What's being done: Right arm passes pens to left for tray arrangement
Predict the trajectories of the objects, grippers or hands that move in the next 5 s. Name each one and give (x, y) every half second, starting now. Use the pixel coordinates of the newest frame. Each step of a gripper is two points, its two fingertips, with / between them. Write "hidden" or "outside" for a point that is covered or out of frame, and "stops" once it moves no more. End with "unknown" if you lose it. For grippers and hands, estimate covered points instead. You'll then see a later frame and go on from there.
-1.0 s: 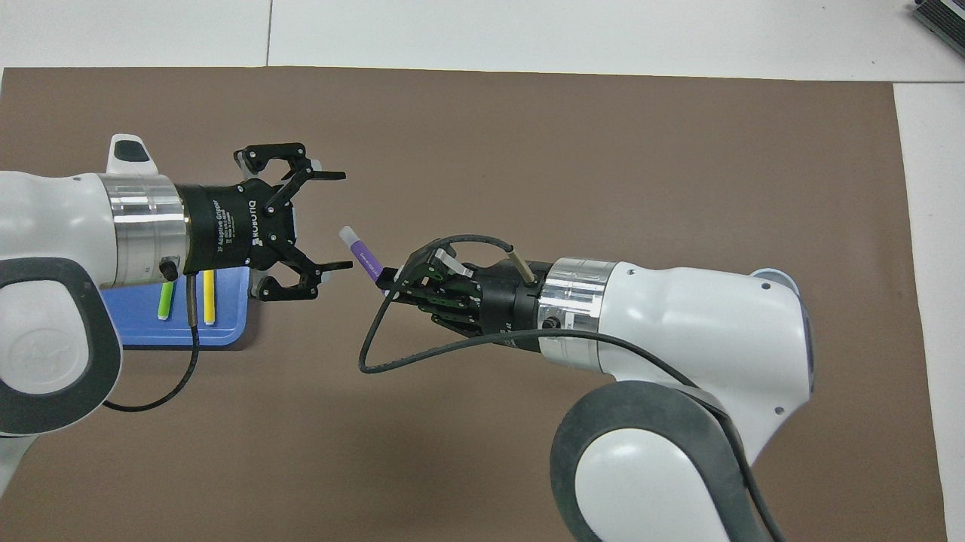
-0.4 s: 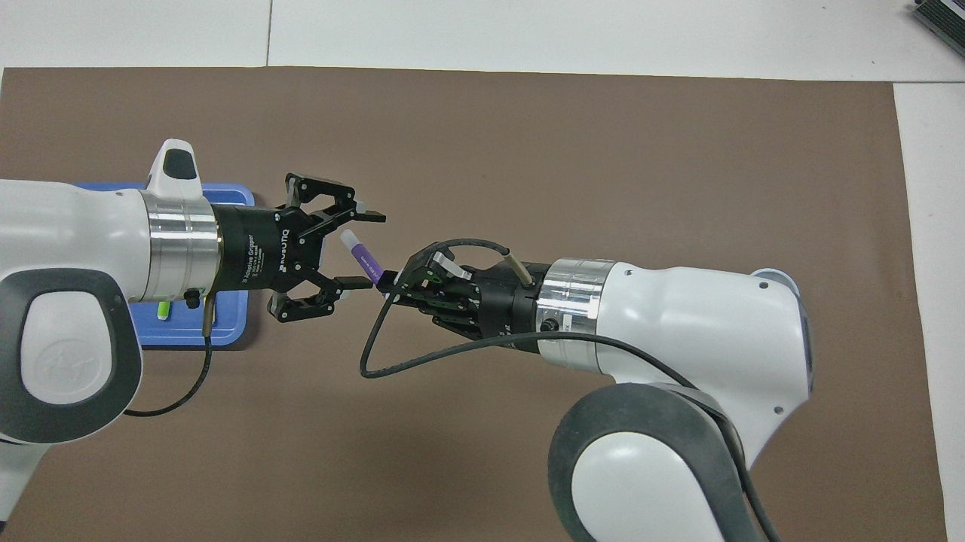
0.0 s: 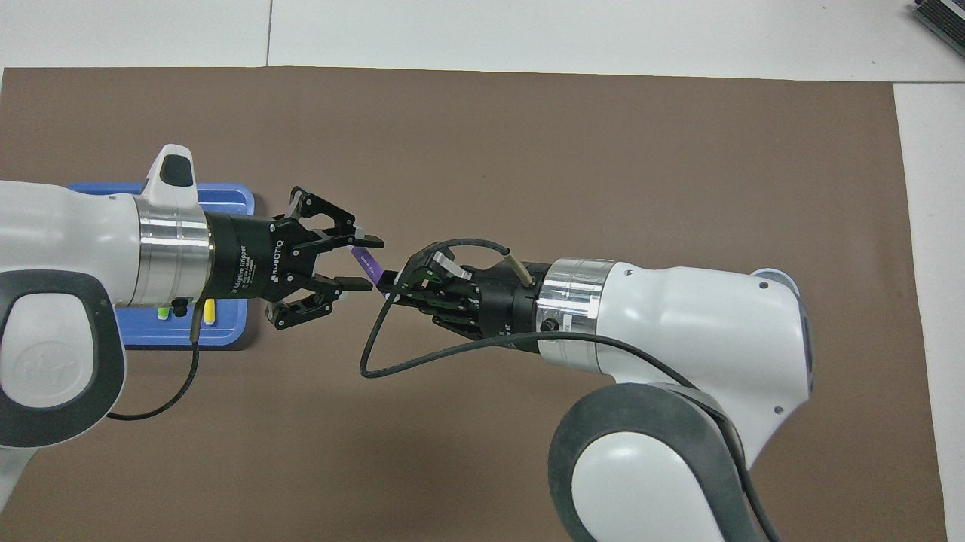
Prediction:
purple pen: (371, 267) (373, 274) (374, 281) (376, 292) (321, 326) (204, 349) (157, 338) (111, 327) (109, 313) (117, 302) (120, 293)
robot's left gripper: (376, 240)/(366, 280) (372, 256)/(369, 270) (372, 261)/(368, 275) (376, 271)/(371, 285) (336, 305)/(328, 314) (217, 330)/(206, 334) (141, 341)/(129, 342) (120, 320)/(109, 320) (116, 307)/(105, 306) (126, 296)/(116, 295) (125, 289)/(114, 288)
robot's right gripper: (392, 293)/(383, 284) (394, 293)/(386, 284) (393, 298)/(384, 289) (430, 306)/(388, 268) (511, 309)/(445, 297) (631, 297)/(563, 308) (722, 260)/(652, 280) (784, 211)/(710, 231) (783, 232)/(711, 252) (808, 235)/(737, 252) (811, 245)/(739, 262)

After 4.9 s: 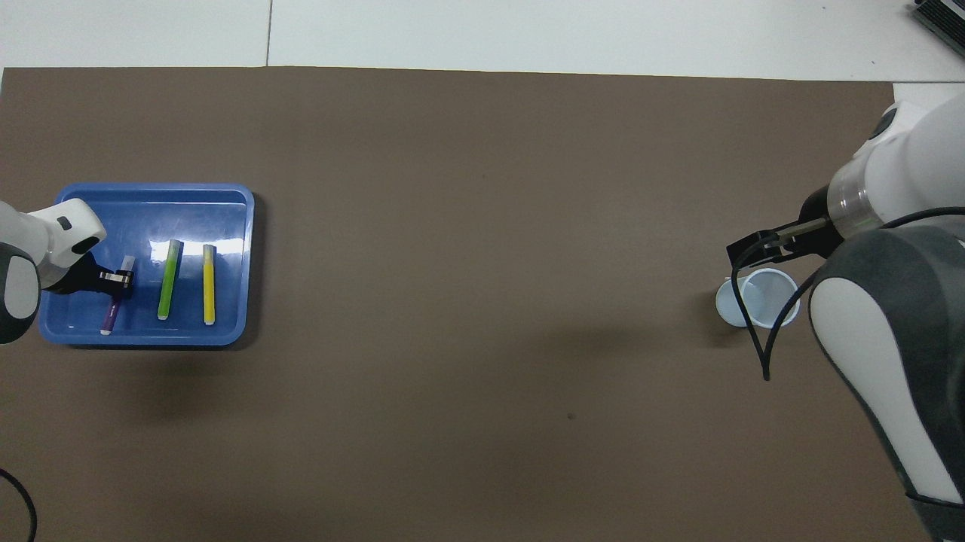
robot's left gripper: (124, 289)/(114, 289) (139, 290)/(100, 287) (133, 283)/(78, 278) (116, 261)/(57, 255) (111, 240)/(43, 234) (106, 236)/(31, 230) (94, 271)/(8, 265) (109, 270)/(22, 269) (133, 264)/(52, 264) (129, 258)/(46, 259) (113, 264)/(27, 266)
robot's right gripper: (811, 245)/(739, 262) (810, 241)/(738, 258) (814, 240)/(741, 257) (824, 239)/(750, 255) (818, 240)/(745, 256) (820, 240)/(747, 255) (820, 240)/(747, 255) (820, 240)/(747, 255) (820, 240)/(747, 255) (820, 240)/(747, 255) (833, 237)/(757, 253)

